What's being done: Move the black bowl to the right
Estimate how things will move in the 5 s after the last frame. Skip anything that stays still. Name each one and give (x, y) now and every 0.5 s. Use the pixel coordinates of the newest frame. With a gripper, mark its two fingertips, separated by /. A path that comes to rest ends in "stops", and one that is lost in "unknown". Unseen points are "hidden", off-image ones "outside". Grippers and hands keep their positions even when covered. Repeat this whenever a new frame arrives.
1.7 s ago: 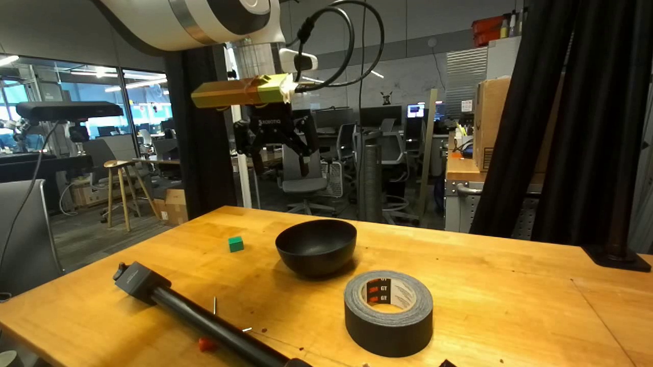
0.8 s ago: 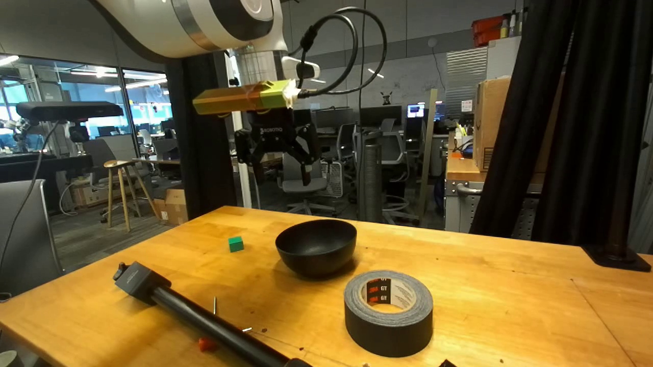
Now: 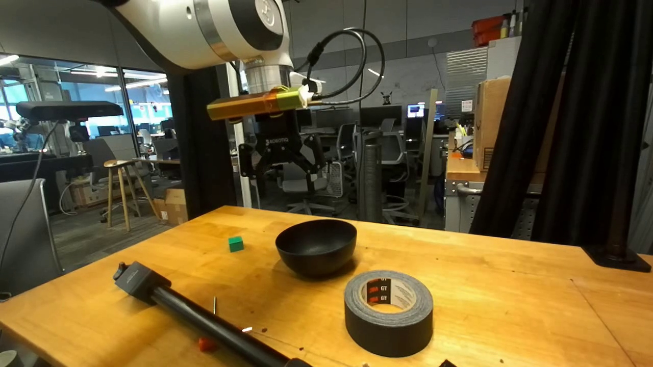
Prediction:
black bowl: (316, 248) (316, 248) (316, 248) (316, 248) (316, 248) (316, 248) (316, 248) (317, 248) (319, 251) (330, 252) (340, 253)
gripper: (311, 194)/(266, 198) (306, 206)/(262, 210) (286, 220)/(243, 223) (276, 229)/(233, 232) (272, 236)/(228, 240) (294, 245)/(250, 249) (306, 256)/(262, 260) (304, 266)/(262, 269) (291, 273)/(275, 275) (290, 261)/(286, 262) (299, 250)/(295, 250)

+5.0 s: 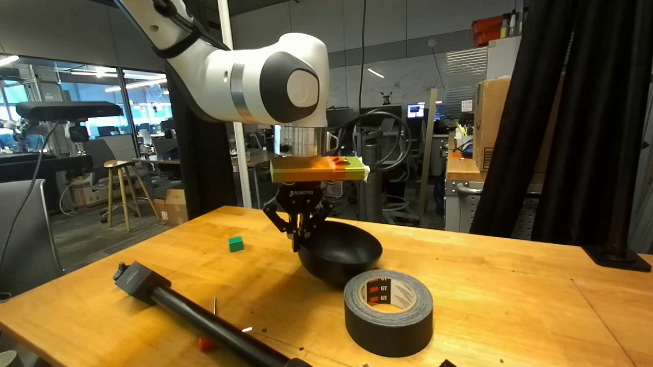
black bowl: (340, 253) (369, 231) (394, 212) (452, 239) (510, 266) (565, 292) (541, 292) (523, 297) (514, 302) (505, 307) (503, 307)
gripper: (299, 250)/(295, 250) (329, 218)/(326, 218) (352, 204)/(348, 204) (400, 214)/(395, 214) (440, 234)/(435, 233) (480, 259)/(474, 258) (467, 255)/(461, 254) (450, 265)/(444, 264) (446, 269)/(441, 268) (441, 274)/(430, 271) (444, 273)/(428, 270)

